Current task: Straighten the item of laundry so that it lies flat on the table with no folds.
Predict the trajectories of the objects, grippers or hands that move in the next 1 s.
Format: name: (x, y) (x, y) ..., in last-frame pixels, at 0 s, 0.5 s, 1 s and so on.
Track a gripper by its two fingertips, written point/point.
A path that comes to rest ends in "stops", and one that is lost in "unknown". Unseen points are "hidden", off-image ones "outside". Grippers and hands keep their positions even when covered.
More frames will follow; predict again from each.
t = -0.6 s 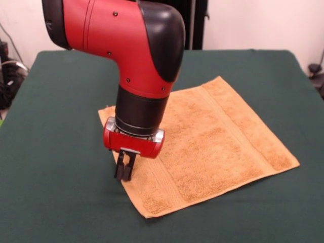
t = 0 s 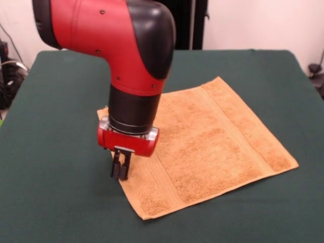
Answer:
gripper: (120, 179)/(120, 179) (81, 147)/(81, 147) (73, 130)/(73, 130)

